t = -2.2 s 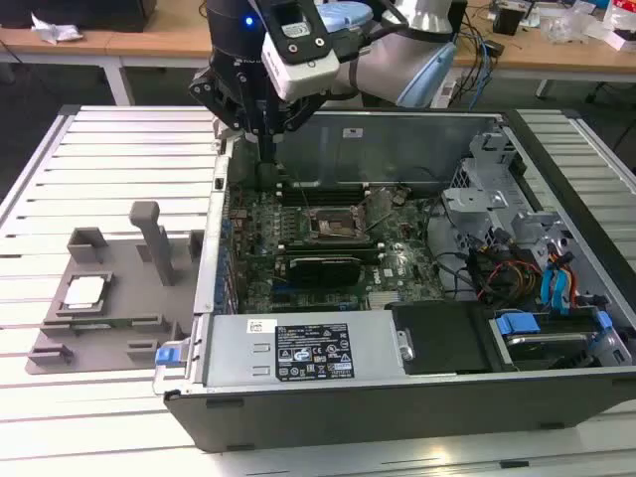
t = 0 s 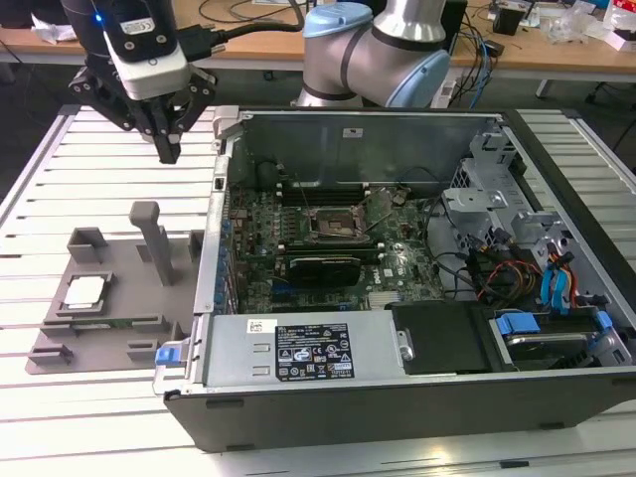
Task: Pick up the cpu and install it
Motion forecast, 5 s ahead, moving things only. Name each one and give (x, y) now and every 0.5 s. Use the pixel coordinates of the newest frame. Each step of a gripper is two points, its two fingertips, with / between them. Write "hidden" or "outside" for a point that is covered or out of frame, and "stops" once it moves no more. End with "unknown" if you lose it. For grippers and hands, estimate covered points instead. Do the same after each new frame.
gripper: (184, 180)/(183, 180) (173, 181)/(173, 181) (165, 181)/(164, 181) (156, 181)/(155, 181) (140, 182)/(139, 182) (121, 182)/(120, 182) (111, 183)/(110, 183) (104, 183)/(103, 183) (97, 183)/(96, 183) (86, 183)/(85, 183) (76, 184)/(75, 184)

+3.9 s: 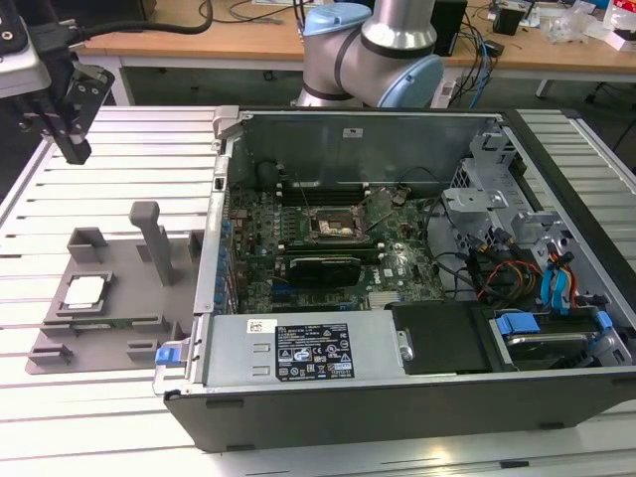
gripper: (98, 183)/(97, 183) (89, 183)/(88, 183) (78, 184)/(77, 184) (69, 184)/(69, 184) (61, 184)/(61, 184) (49, 185)/(49, 185) (49, 185)/(49, 185) (49, 185)/(49, 185) (50, 185)/(48, 185) (69, 184)/(28, 183) (70, 187)/(22, 188)

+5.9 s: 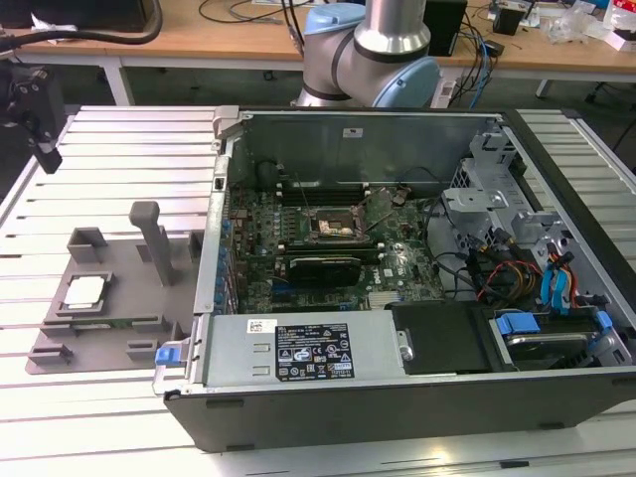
gripper: (73, 193)/(26, 194) (75, 196)/(29, 198) (77, 198)/(30, 200) (78, 201)/(32, 202) (79, 203)/(33, 204) (80, 205)/(35, 207) (83, 209)/(38, 211) (85, 212)/(40, 214) (86, 215)/(42, 216) stops

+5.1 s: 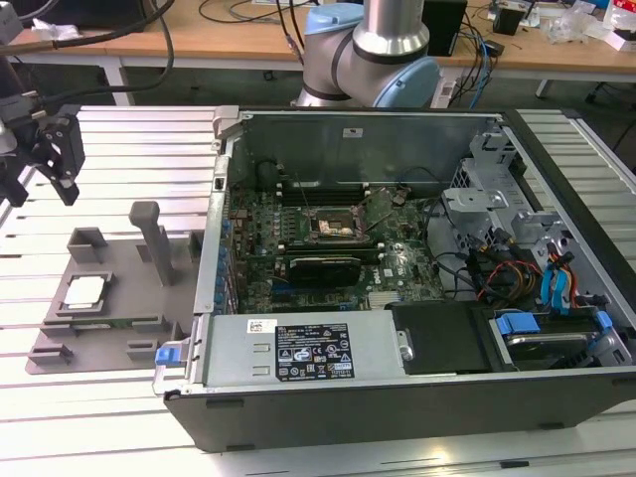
gripper: (88, 219)/(45, 221) (90, 221)/(46, 223) (91, 224)/(48, 225) (93, 226)/(50, 228) (94, 228)/(51, 230) (95, 230)/(53, 232) (96, 232)/(54, 234) (97, 234)/(56, 236) (99, 236)/(57, 238) stops

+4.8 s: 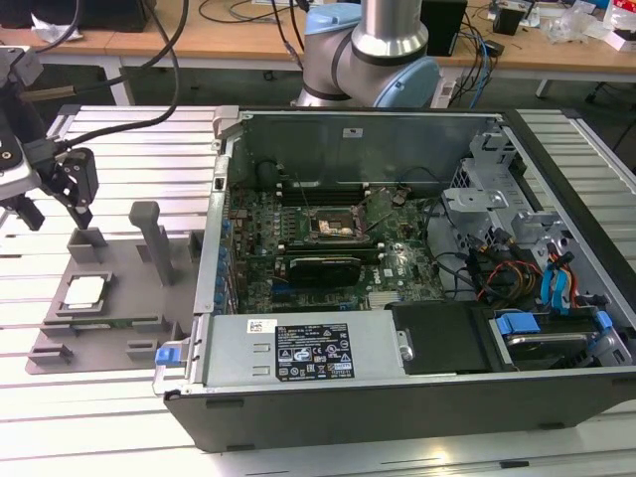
gripper: (100, 239)/(59, 241) (101, 241)/(61, 243) (102, 242)/(62, 244) (104, 245)/(63, 246) (105, 247)/(65, 249) (106, 249)/(66, 251) (109, 255)/(70, 256) (111, 257)/(72, 259) (111, 258)/(73, 260) (113, 260)/(74, 262) (114, 263)/(76, 265)

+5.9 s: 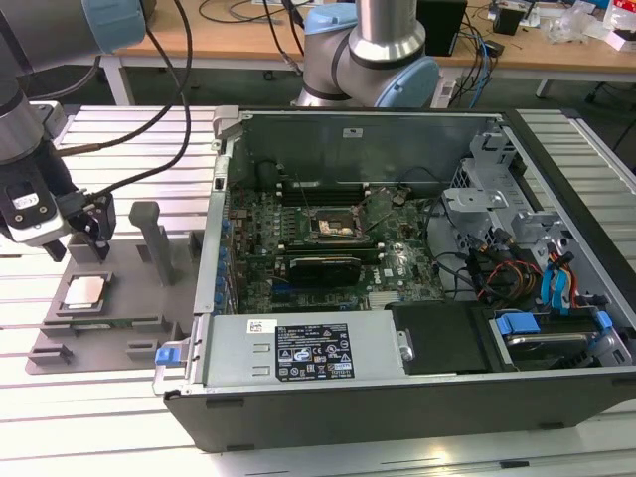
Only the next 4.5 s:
gripper: (116, 266)/(78, 268) (117, 268)/(80, 270) (115, 276)/(77, 278) (113, 290)/(74, 293) (117, 294)/(79, 299) (118, 297)/(81, 301) stops

